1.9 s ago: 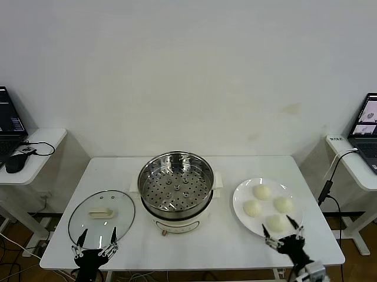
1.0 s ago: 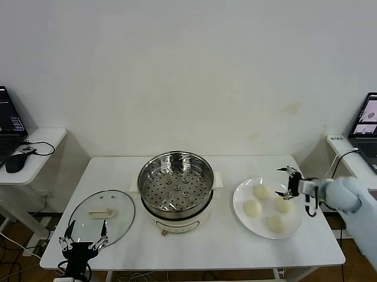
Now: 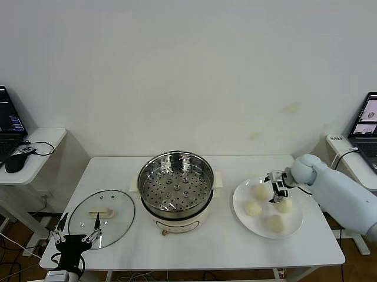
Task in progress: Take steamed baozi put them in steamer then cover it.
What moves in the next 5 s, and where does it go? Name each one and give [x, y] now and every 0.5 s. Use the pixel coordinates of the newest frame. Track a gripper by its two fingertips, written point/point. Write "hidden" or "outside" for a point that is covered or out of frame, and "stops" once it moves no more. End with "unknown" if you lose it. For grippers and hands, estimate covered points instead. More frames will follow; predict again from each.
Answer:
white baozi: [262, 192] [262, 192] [263, 187] [249, 157] [209, 143] [181, 158] [177, 164] [174, 169] stops
robot's left gripper: [62, 206]/[93, 206] [60, 206]/[91, 206] [61, 205]/[92, 205] [62, 203]/[93, 203] [61, 201]/[91, 201] [60, 200]/[91, 200] [60, 199]/[91, 199] [61, 199]/[92, 199] [62, 195]/[93, 196] stops
robot's right gripper: [260, 177]/[265, 196] [259, 179]/[262, 193] [259, 170]/[262, 183] [239, 135]/[243, 148] [189, 135]/[197, 148] [170, 151]/[181, 160] [165, 159]/[177, 165] [166, 149]/[185, 160] [216, 138]/[229, 157] [251, 168]/[259, 190] [254, 186]/[261, 207]

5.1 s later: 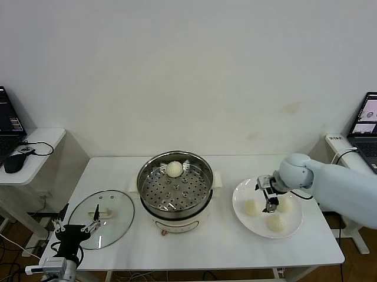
white baozi: [252, 208] [252, 208] [252, 207] [231, 186] [210, 165] [180, 161] [161, 179] [157, 185] stops
robot's right gripper: [253, 187]/[260, 208] [248, 193]/[254, 213] [248, 195]/[252, 210] [253, 176]/[257, 190] [221, 138]/[223, 154] [172, 153]/[174, 170] [155, 171]/[156, 187] [156, 165]/[158, 186] [201, 151]/[208, 173] [262, 175]/[271, 198] [277, 201]/[287, 224]

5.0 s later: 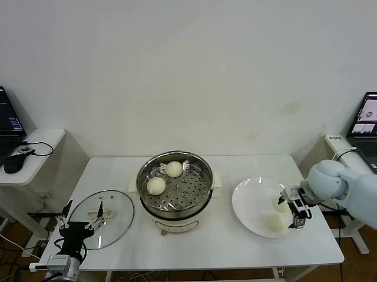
white baozi: [276, 223] [276, 223] [276, 221] [272, 206] [248, 166] [200, 165] [178, 186] [176, 197] [178, 200] stops
robot's left gripper: [67, 193]/[97, 195] [65, 195]/[95, 197] [66, 195]/[96, 197] [67, 193]/[97, 195] [66, 191]/[96, 193] [60, 191]/[91, 192] [59, 192]/[90, 193] [59, 193]/[90, 194] [59, 192]/[90, 193] [58, 188]/[90, 190] [64, 187]/[94, 189]
robot's right gripper: [277, 202]/[287, 225] [273, 205]/[281, 227] [273, 210]/[279, 226] [268, 192]/[273, 207] [239, 148]/[244, 164] [190, 156]/[199, 171] [169, 178]/[182, 190] [168, 190]/[183, 199] [168, 184]/[188, 197] [195, 156]/[210, 174] [254, 156]/[262, 177]

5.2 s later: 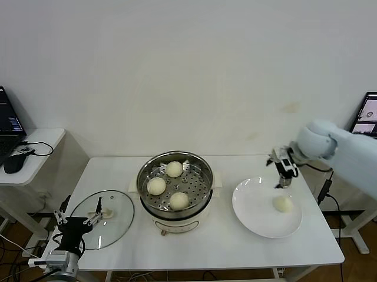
white baozi: [283, 204] [283, 204] [283, 204] [283, 204] [280, 193] [259, 176] [217, 169] [191, 170] [190, 177] stops
robot's left gripper: [65, 188]/[95, 190] [65, 190]/[96, 192] [62, 190]/[93, 192] [62, 190]/[92, 192] [60, 189]/[91, 191] [61, 188]/[92, 190] [59, 189]/[90, 191] [56, 188]/[87, 189] [55, 188]/[87, 189] [55, 187]/[86, 188] [60, 187]/[90, 189]
robot's right gripper: [267, 164]/[274, 185] [284, 185]/[291, 206] [282, 187]/[288, 208] [279, 190]/[284, 207] [281, 186]/[284, 200] [257, 149]/[260, 165] [206, 142]/[209, 158] [188, 160]/[189, 176] [188, 163]/[189, 181] [191, 146]/[190, 168] [213, 129]/[201, 150]

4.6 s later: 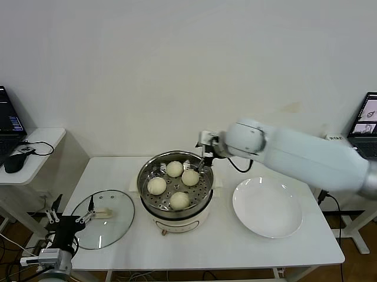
glass lid with cream handle: [101, 219] [101, 219] [101, 219] [101, 219] [101, 219] [101, 219] [101, 219] [96, 217] [83, 202] [104, 186] [125, 177]
robot's left gripper: [56, 187]/[87, 188] [60, 186]/[90, 189] [63, 182]/[88, 191] [78, 190]/[89, 204] [84, 195]/[90, 210] [91, 188]/[96, 202] [92, 187]/[96, 198] [90, 190]/[91, 192] [77, 176]/[77, 177] [83, 150]/[84, 151] [120, 147]/[121, 148]
robot's right gripper: [194, 142]/[191, 165] [218, 127]/[204, 146] [272, 143]/[249, 152] [317, 174]/[290, 177] [329, 190]/[302, 191] [328, 199]/[301, 199] [323, 201]/[297, 202] [318, 200]/[292, 201] [312, 197]/[286, 199] [308, 197]/[282, 200] [305, 198]/[278, 202]

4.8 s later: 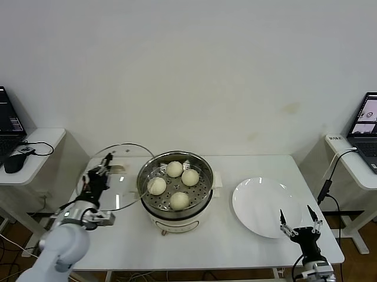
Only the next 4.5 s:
glass lid with cream handle: [116, 177] [139, 178] [161, 179] [175, 180] stops
robot's left gripper: [104, 147]/[105, 148] [139, 146]/[140, 148] [162, 147]/[162, 148] [169, 149]/[169, 151] [170, 151]/[170, 152] [170, 150]/[171, 153] [163, 147]/[167, 161] [141, 165]/[158, 182] [101, 197]/[129, 203] [87, 223]/[115, 225]
robot's right gripper: [305, 198]/[279, 202] [302, 199]/[275, 203] [296, 201]/[271, 205] [294, 204]/[269, 207] [291, 205]/[266, 209] [290, 205]/[265, 209] [289, 206]/[264, 210] [286, 207]/[261, 211] [277, 212]/[253, 218] [271, 220]/[247, 228]

